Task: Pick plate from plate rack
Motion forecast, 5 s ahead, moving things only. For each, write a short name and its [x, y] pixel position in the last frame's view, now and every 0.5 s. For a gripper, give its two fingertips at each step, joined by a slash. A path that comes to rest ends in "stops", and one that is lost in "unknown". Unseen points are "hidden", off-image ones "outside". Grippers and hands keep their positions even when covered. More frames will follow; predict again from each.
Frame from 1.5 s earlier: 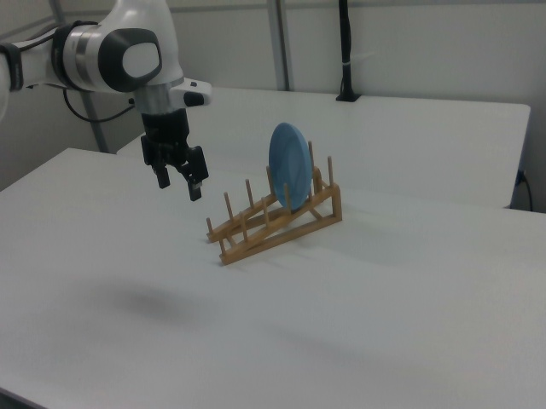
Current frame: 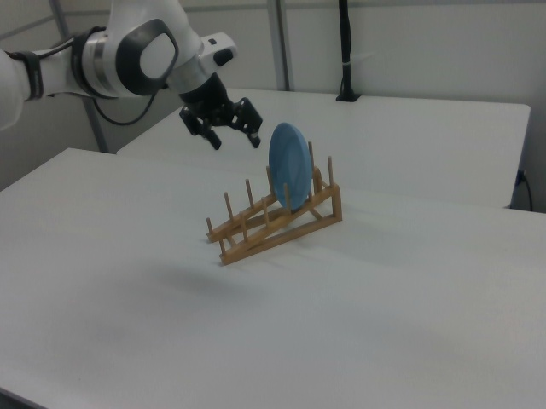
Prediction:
blue plate: [290, 167] [290, 167] [290, 167] [290, 167] [290, 167] [291, 165] [292, 155] [273, 137] [253, 118] [196, 169] [131, 249]
black robot gripper: [218, 148]/[256, 147] [256, 142]/[288, 133] [273, 149]/[298, 140] [289, 155]/[309, 146] [299, 156]/[312, 149] [304, 153]/[312, 149] [304, 143]/[310, 141] [281, 140]/[287, 138] [258, 137]/[263, 134] [213, 184]/[218, 181] [169, 252]/[174, 250]

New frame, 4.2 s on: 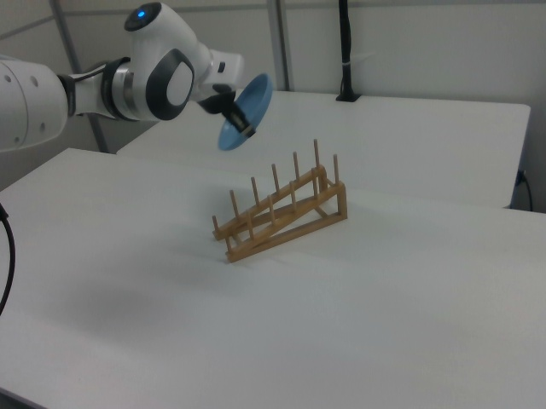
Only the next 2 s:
blue plate: [246, 112] [168, 202] [135, 259] [147, 286] [153, 300]
black robot gripper: [249, 136]/[254, 133] [193, 211]/[197, 209] [177, 261]/[184, 261] [199, 288]/[213, 290] [211, 302]/[229, 305]

